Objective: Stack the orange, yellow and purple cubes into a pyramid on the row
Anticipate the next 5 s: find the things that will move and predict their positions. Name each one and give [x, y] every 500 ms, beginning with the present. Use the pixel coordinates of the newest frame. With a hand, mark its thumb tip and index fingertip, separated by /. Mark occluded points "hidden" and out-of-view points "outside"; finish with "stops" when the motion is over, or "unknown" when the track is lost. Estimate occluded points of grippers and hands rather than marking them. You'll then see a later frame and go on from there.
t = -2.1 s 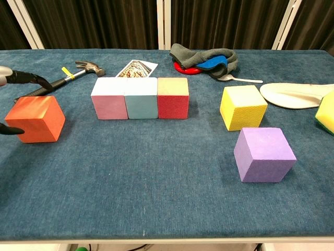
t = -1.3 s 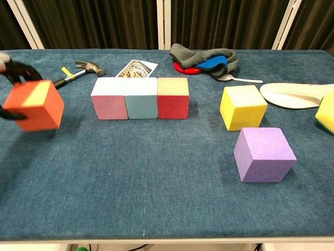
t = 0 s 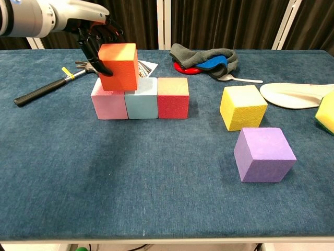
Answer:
orange cube: [118, 67] [122, 70] [122, 70] [121, 71] [121, 71] [123, 72] [123, 71] [122, 69] [123, 70] stops
left robot hand: [112, 74]/[125, 48] [116, 77]/[130, 51] [116, 78]/[129, 51] [116, 79]/[129, 52] [116, 78]/[128, 52] [118, 78]/[129, 52] [120, 78]/[130, 52] [117, 77]/[130, 51] [119, 76]/[130, 51] stops

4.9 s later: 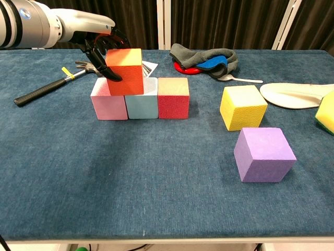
yellow cube: [243, 108] [243, 108] [243, 108] [243, 107] [240, 101] [216, 52] [172, 54] [172, 64] [165, 68] [161, 70] [159, 71]
left robot hand: [122, 79]/[131, 53] [110, 70]/[127, 45] outside [0, 52]/[17, 13] outside outside [0, 60]/[6, 19] [0, 63]/[9, 22] [0, 64]/[7, 24] [0, 65]/[6, 27] outside
right robot hand: outside outside [290, 109]/[257, 56] [270, 109]/[241, 68] [255, 107]/[233, 75] [228, 60]/[211, 27] [181, 61]/[169, 32] [180, 70]/[169, 43] [173, 73]/[162, 46] [169, 75]/[159, 48] [166, 76]/[157, 49]

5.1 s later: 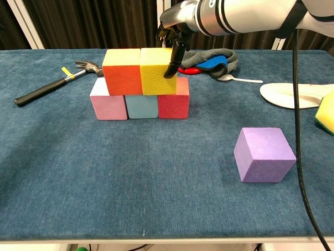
orange cube: [123, 72] [123, 72] [123, 72] [123, 72] [123, 72] [123, 72] [123, 72] [123, 72] [121, 72] [115, 72] [113, 72]
yellow cube: [159, 71] [159, 71] [158, 72] [159, 71] [159, 71] [159, 71] [160, 71] [160, 71] [157, 71] [151, 70] [149, 71]
pink cube: [109, 98] [109, 98] [109, 98] [109, 98] [109, 98] [109, 98] [109, 98] [109, 98] [107, 99] [102, 99] [101, 99]
light blue cube: [141, 98] [141, 98] [141, 98] [141, 98] [141, 98] [141, 98] [141, 98] [141, 98] [140, 98] [134, 97] [132, 98]
red cube: [173, 98] [173, 98] [173, 98] [173, 98] [173, 98] [173, 98] [173, 98] [173, 98] [171, 98] [165, 97] [164, 98]
left robot hand: outside outside outside outside [0, 71]/[16, 30] [0, 71]/[14, 31] [0, 74]/[11, 34] [0, 79]/[7, 40] [0, 80]/[5, 40] [2, 86]/[12, 46] [6, 105]/[33, 65]
right robot hand: [165, 77]/[157, 49] [166, 77]/[157, 49] [165, 78]/[156, 49] [166, 81]/[154, 44] [172, 82]/[157, 49] [171, 80]/[157, 45] [185, 76]/[170, 36] [207, 80]/[195, 39] [189, 93]/[172, 57] [186, 90]/[168, 55] [200, 81]/[177, 42]

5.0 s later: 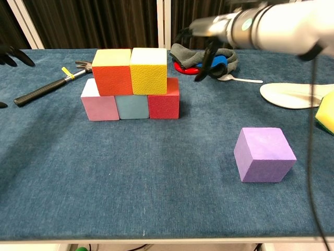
purple cube: [264, 155] [264, 155] [264, 155] [260, 147] [223, 76] [176, 33] [134, 36] [123, 34] [121, 36] [120, 35] [124, 37]
left robot hand: [7, 106]/[34, 65] [0, 98]/[23, 57] [0, 99]/[16, 58] [0, 98]/[15, 56] [0, 99]/[15, 57] [0, 104]/[11, 62] [0, 108]/[6, 66] [0, 109]/[2, 68] [0, 110]/[1, 68] stops
right robot hand: [196, 81]/[174, 43] [260, 85]/[221, 27] [317, 166]/[269, 92] [281, 163]/[246, 110] [235, 88]/[214, 46] [186, 42]/[169, 4] [143, 41]/[124, 11] [132, 38]/[113, 10] [130, 40]/[110, 12] [129, 40]/[110, 12] [132, 43]/[112, 12]

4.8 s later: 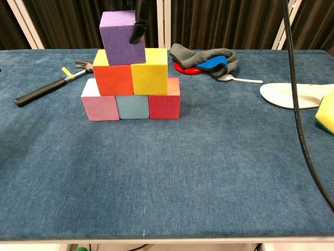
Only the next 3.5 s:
right robot hand: [131, 42]/[113, 14] [133, 44]/[110, 11] [132, 39]/[111, 11] [133, 38]/[114, 11] [133, 40]/[114, 12] [136, 43]/[111, 8] [143, 28]/[120, 0] outside

